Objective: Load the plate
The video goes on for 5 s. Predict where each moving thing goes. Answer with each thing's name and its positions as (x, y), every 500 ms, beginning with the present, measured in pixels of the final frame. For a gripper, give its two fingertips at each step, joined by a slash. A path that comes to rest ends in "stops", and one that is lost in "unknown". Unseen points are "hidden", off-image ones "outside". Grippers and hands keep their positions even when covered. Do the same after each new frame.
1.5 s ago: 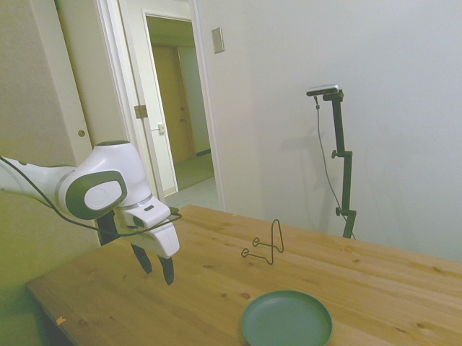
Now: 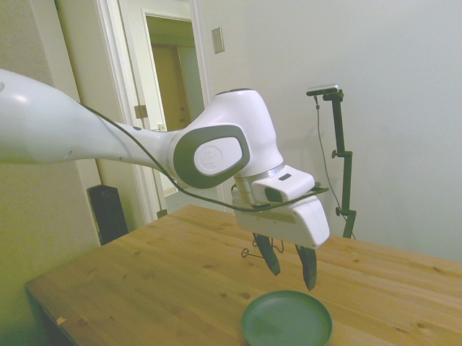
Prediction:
green plate: (287, 322) (287, 322) (287, 322) (287, 322) (287, 322) (286, 322) (285, 323) (283, 322) (279, 320) (279, 313) (274, 295)
gripper: (308, 283)/(277, 270) (346, 303)/(310, 283) (357, 339)/(314, 309) outside/(320, 324) outside/(310, 333) outside/(296, 325) outside/(294, 325) outside/(301, 336) (310, 342)/(309, 341) (311, 332)/(311, 332) (302, 301)/(302, 301)

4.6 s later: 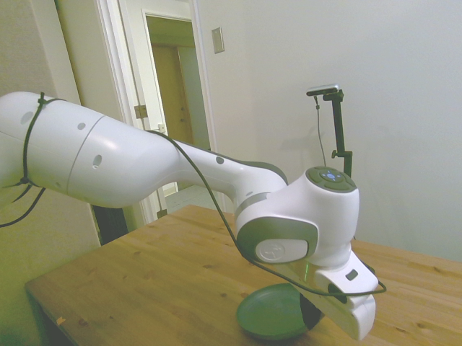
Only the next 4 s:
green plate: (279, 311) (271, 289) (256, 255) (241, 230) (238, 212) (255, 212) (261, 220) (260, 226) (257, 228)
gripper: (310, 325)/(310, 325) (300, 296)/(300, 296) (279, 251)/(279, 251) (256, 220)/(256, 220) (250, 197)/(250, 197) (261, 194)/(261, 194) (265, 199)/(265, 199) (262, 206)/(262, 206) (262, 208)/(262, 208)

